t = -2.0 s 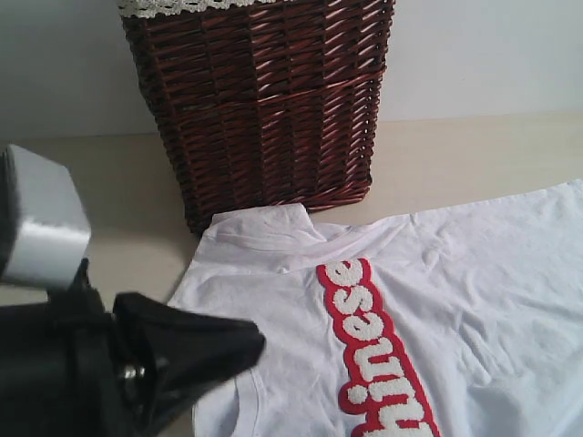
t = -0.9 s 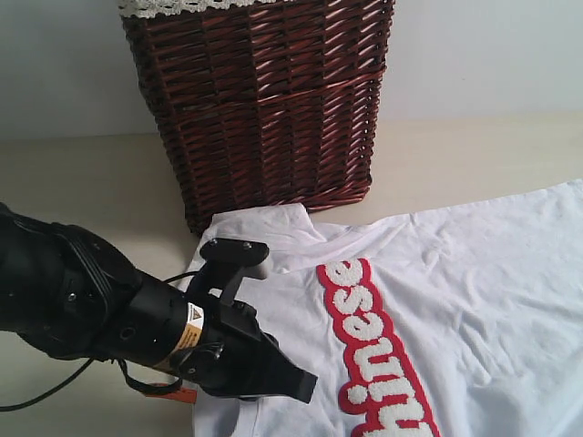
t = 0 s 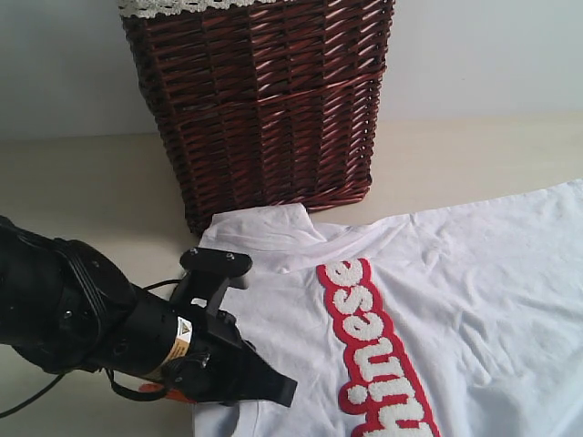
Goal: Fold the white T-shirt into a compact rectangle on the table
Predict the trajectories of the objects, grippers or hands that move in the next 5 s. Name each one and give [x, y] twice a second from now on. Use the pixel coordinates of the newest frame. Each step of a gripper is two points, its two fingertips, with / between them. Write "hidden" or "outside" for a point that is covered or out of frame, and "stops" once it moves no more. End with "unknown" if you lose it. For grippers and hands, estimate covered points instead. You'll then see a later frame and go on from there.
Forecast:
white T-shirt with red lettering: [396, 326] [378, 332] [369, 334] [369, 334] [369, 334] [369, 332] [382, 341] [404, 351] stops
robot's left gripper: [264, 386]/[264, 387] outside [234, 345]/[235, 346] [218, 216]/[250, 236] [240, 241]/[252, 249] [257, 233]/[259, 234] [298, 360]/[300, 361] [293, 327]/[334, 369] [261, 289]/[288, 310] [284, 312]/[290, 316] [288, 275]/[289, 276]

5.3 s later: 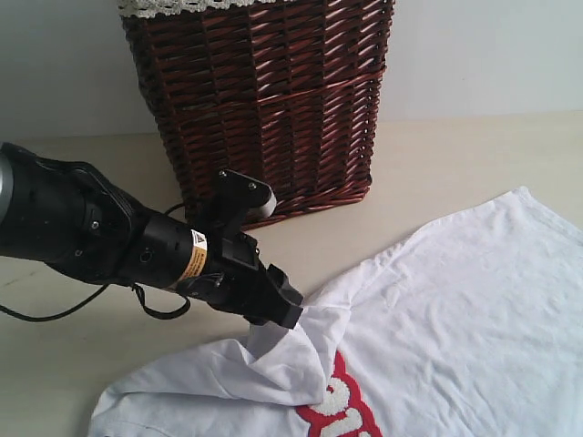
white T-shirt with red lettering: [404, 351] [399, 349] [383, 344] [366, 339] [355, 337] [351, 338] [347, 338] [346, 339] [348, 337] [353, 334] [355, 333]
robot's left gripper: [273, 288]/[301, 306] [283, 321]/[290, 326] [266, 272]/[268, 273] [200, 198]/[203, 200] [155, 205]/[218, 226] [192, 338]/[192, 338] [172, 364]/[173, 364] [282, 298]/[283, 298] [316, 301]/[317, 301] [350, 282]/[351, 282] [315, 251]/[315, 251]

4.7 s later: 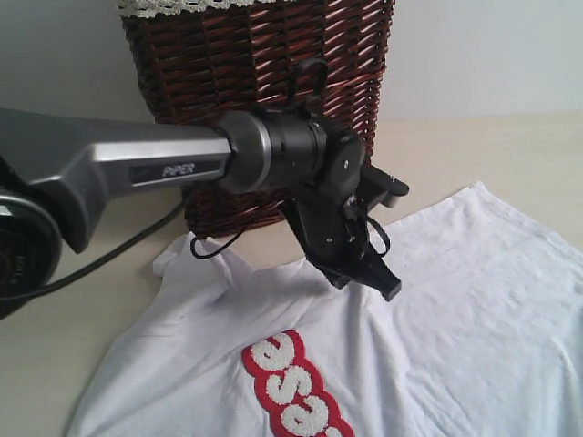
white T-shirt with red lettering: [355, 333] [355, 333] [351, 335] [348, 336] [347, 336] [347, 336] [347, 336] [345, 336] [342, 337] [340, 336] [338, 334]
robot's left gripper: [342, 281]/[343, 281] [245, 306]/[245, 306] [154, 371]/[154, 371] [222, 256]/[223, 256] [226, 279]/[227, 280] [203, 272]/[203, 273] [222, 260]/[222, 260] [179, 276]/[180, 277] [124, 308]/[125, 308] [173, 276]/[174, 276] [170, 263]/[171, 264]

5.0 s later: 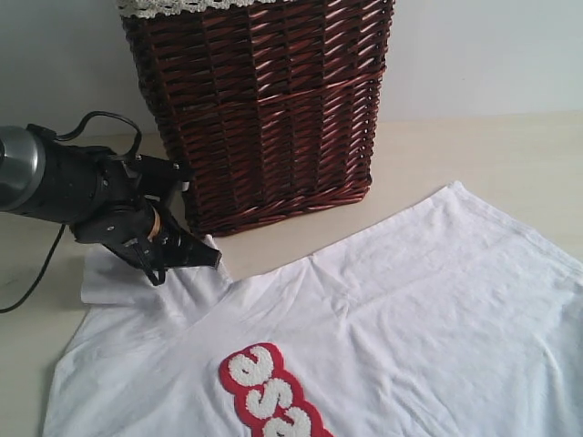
white T-shirt with red lettering: [338, 334] [335, 334] [332, 334] [330, 331] stops
robot's left gripper: [171, 265]/[172, 265] [147, 243]/[148, 243] [100, 272]/[101, 272] [104, 361]/[105, 362] [119, 320]/[119, 320] [86, 245]/[87, 245] [14, 186]/[15, 187] [13, 187]/[14, 187] [13, 187]/[14, 187] [72, 205]/[72, 205] [105, 315]/[106, 315]

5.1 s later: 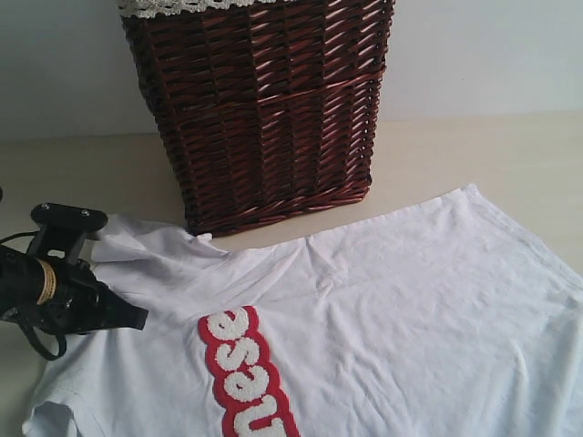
white T-shirt with red lettering: [328, 328] [326, 327] [309, 327] [299, 328] [295, 328] stops
robot's left gripper: [113, 318]/[114, 318] [112, 313]/[113, 314] [54, 313]/[55, 313] [144, 222]/[145, 222] [139, 231]/[139, 231] [116, 216]/[116, 216] [28, 82]/[29, 82] [62, 221]/[63, 222] [29, 371]/[30, 372] outside [10, 393]/outside

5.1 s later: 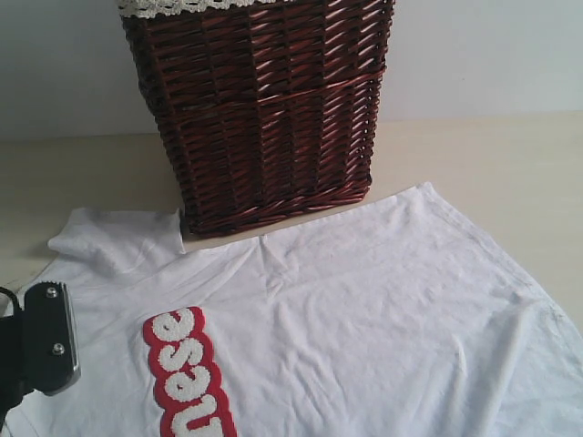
robot's left gripper: [23, 390]/outside [8, 435]/outside outside outside outside outside outside stops
robot's right gripper: outside outside outside outside outside outside outside outside outside [529, 125]/[532, 125] outside

